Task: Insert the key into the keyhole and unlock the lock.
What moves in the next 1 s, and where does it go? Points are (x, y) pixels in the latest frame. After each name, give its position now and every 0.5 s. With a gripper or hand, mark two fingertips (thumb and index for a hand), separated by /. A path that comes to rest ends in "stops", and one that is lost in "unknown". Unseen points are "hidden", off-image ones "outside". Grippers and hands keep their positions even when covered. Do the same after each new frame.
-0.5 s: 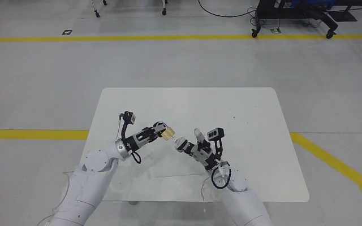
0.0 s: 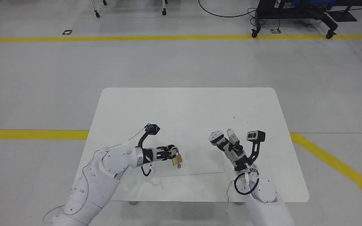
robot's left gripper: (178, 153)/(178, 153) (164, 138)/(178, 140) (112, 108)/(140, 116)

